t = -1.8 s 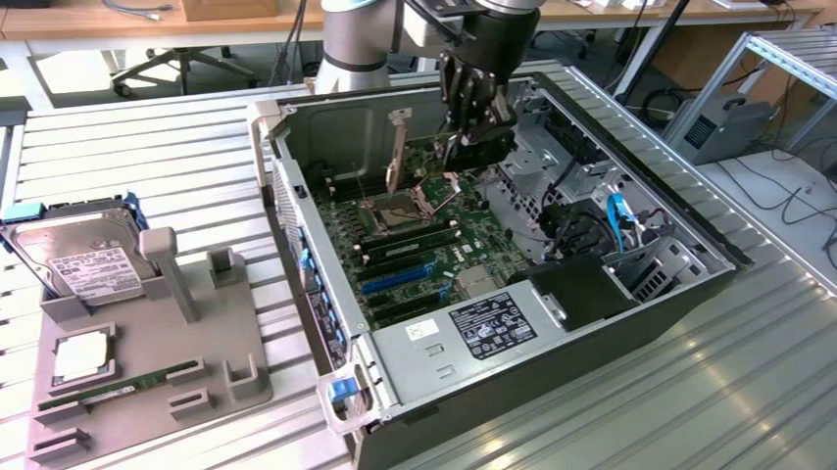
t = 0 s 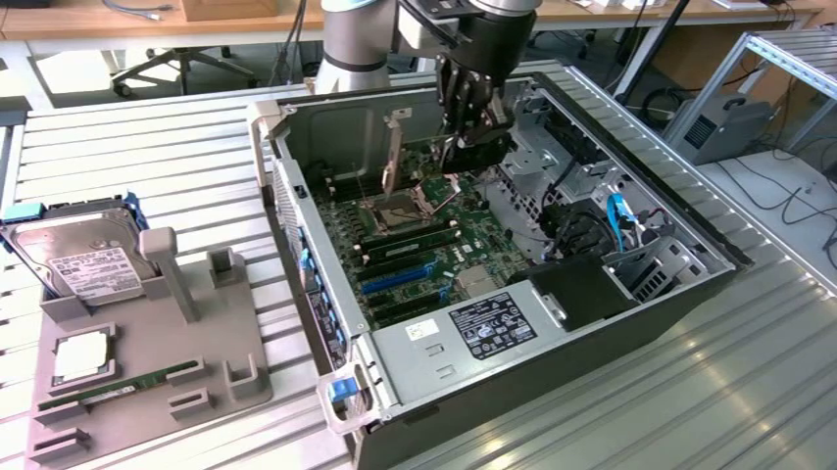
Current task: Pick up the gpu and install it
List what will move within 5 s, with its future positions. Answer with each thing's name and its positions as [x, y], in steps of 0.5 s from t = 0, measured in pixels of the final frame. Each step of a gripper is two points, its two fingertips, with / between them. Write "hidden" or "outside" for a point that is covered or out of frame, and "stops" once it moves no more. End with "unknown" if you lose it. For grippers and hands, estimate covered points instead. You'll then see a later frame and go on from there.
graphics card with metal bracket: [450, 159] [448, 163] [450, 167] [454, 172] [456, 175] [459, 178] [460, 180] stops
gripper: [449, 144]/[456, 154] [447, 145]/[453, 155] [449, 153]/[456, 163] [453, 159]/[460, 169] [457, 164]/[463, 175] [457, 165]/[464, 175] stops

